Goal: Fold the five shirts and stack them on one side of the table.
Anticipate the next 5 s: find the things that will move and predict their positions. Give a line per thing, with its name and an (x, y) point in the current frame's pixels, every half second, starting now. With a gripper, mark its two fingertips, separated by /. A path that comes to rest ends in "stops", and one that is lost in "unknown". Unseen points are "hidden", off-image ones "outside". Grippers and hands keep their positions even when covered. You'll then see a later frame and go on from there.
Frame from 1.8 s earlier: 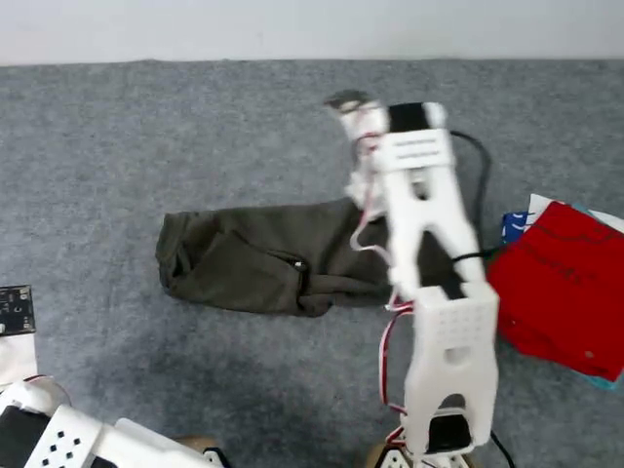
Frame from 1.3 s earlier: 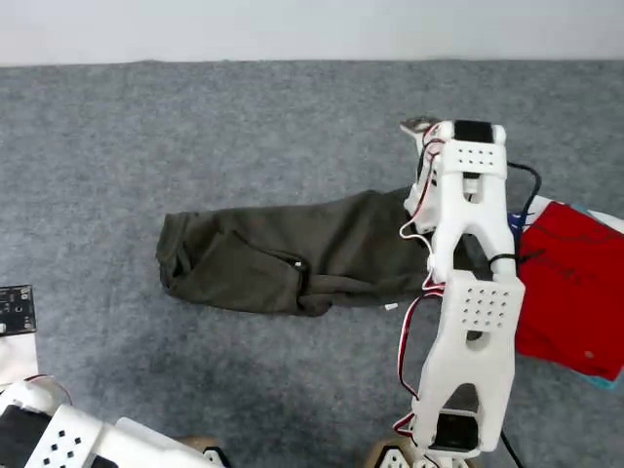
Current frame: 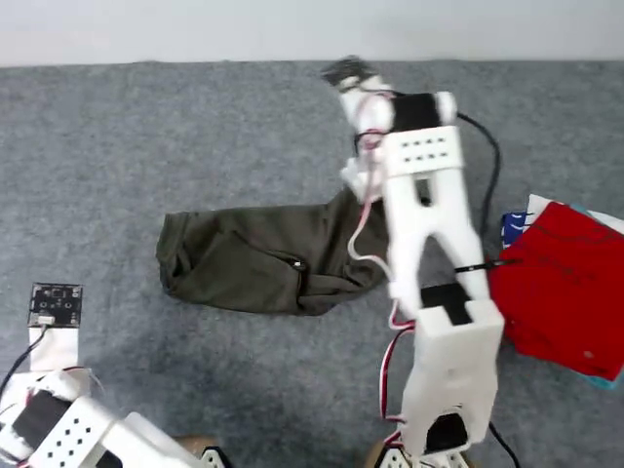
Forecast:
dark olive green shirt: (298, 252) (253, 255) (243, 256) (240, 256) (237, 256) (235, 256) stops
left gripper: (81, 390)/(90, 390) (94, 398)/(102, 398) (97, 398)/(106, 398) (100, 395)/(109, 395) (100, 395)/(109, 395) (100, 395)/(109, 395) (100, 395)/(109, 395) (97, 399)/(105, 399) stops
right gripper: (382, 198)/(390, 193) (264, 226)/(272, 219) (239, 235)/(247, 227) (225, 242)/(234, 232) (255, 241)/(272, 221) (210, 289)/(217, 277) (208, 255)/(217, 241) (180, 308)/(189, 292) (206, 237)/(215, 214) (192, 235)/(200, 212) (178, 232)/(185, 209)

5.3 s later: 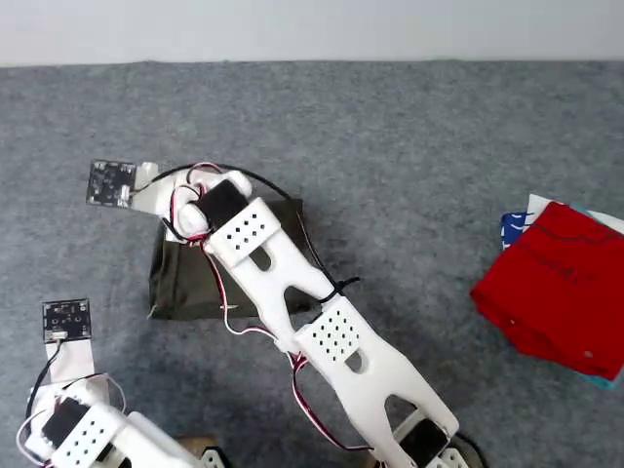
dark olive green shirt: (231, 258) (231, 258) (231, 258) (231, 260) (231, 260) (231, 260) (231, 260) (231, 260) (232, 260) (242, 262) (252, 264)
left gripper: (93, 396)/(101, 396) (85, 405)/(94, 403) (82, 409)/(91, 406) (82, 409)/(91, 406) (82, 409)/(91, 406) (99, 375)/(108, 372) (110, 351)/(118, 349) (108, 350)/(117, 348) (107, 349)/(116, 347) (111, 347)/(120, 345) (115, 345)/(124, 343)
right gripper: (170, 231)/(175, 208) (168, 292)/(175, 269) (162, 312)/(169, 296) (169, 304)/(178, 288) (172, 304)/(183, 286) (200, 275)/(212, 257) (254, 271)/(274, 249) (276, 278)/(295, 260) (277, 272)/(287, 263) (291, 270)/(300, 261) (305, 268)/(314, 260)

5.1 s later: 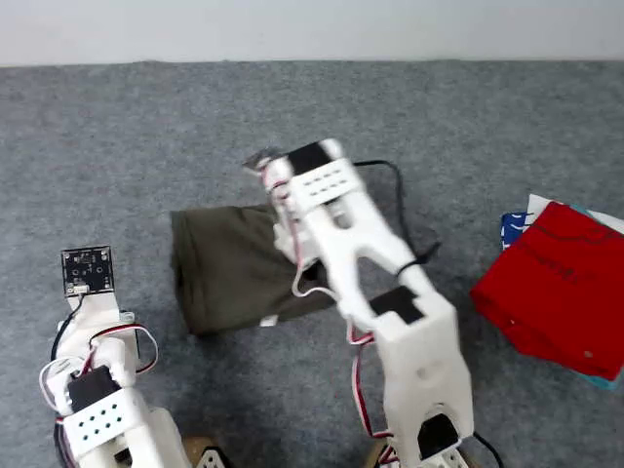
dark olive green shirt: (253, 264) (354, 244) (354, 244) (354, 245) (352, 249) (350, 252) (350, 252) (350, 252) (348, 248) (388, 236) (428, 224)
right gripper: (308, 267)/(317, 259) (427, 223)/(434, 214) (402, 232)/(426, 213) (363, 268)/(391, 253) (334, 287)/(362, 274) (340, 271)/(371, 258) (356, 275)/(392, 274) (329, 270)/(367, 287) (343, 263)/(355, 270) (385, 255)/(397, 261) (427, 247)/(439, 251)

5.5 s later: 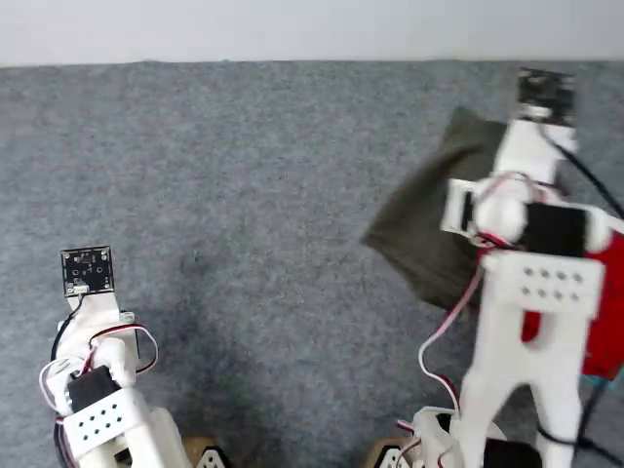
dark olive green shirt: (468, 212) (504, 243) (541, 274) (563, 292) (563, 293) (564, 294) (566, 298) stops
left gripper: (116, 344)/(125, 342) (116, 345)/(125, 343) (117, 345)/(126, 343) (117, 345)/(126, 343) (117, 345)/(126, 343) (117, 345)/(126, 343) (117, 345)/(126, 343) (114, 339)/(122, 337) (97, 292)/(106, 289) (106, 250)/(115, 246) (127, 275)/(137, 272)
right gripper: (469, 239)/(482, 242) (514, 256)/(526, 261) (560, 274)/(570, 281) (579, 279)/(589, 287) (612, 309)/(621, 321) (608, 301)/(619, 320) (601, 288)/(616, 310) (590, 268)/(612, 291) (539, 275)/(564, 286) (496, 301)/(512, 308) (473, 327)/(486, 332)

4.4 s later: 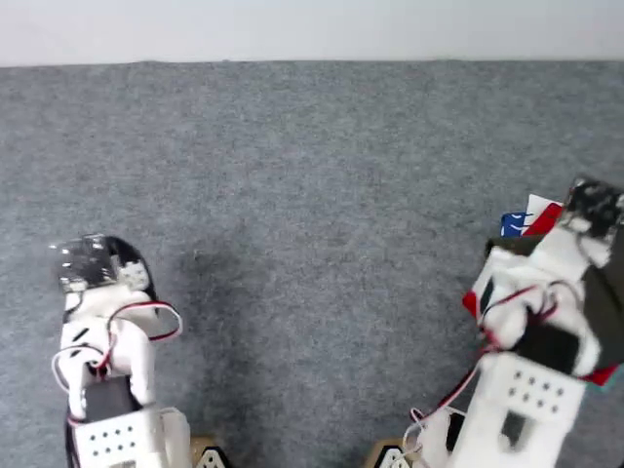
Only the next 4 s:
left gripper: (101, 245)/(110, 241) (123, 270)/(132, 267) (145, 296)/(154, 293) (169, 314)/(179, 313) (180, 319)/(190, 318) stops
right gripper: (501, 295)/(517, 303) (478, 322)/(491, 328) (454, 348)/(465, 352) (434, 365)/(444, 366) (442, 366)/(452, 368) (458, 371)/(467, 376) (463, 374)/(472, 379) stops

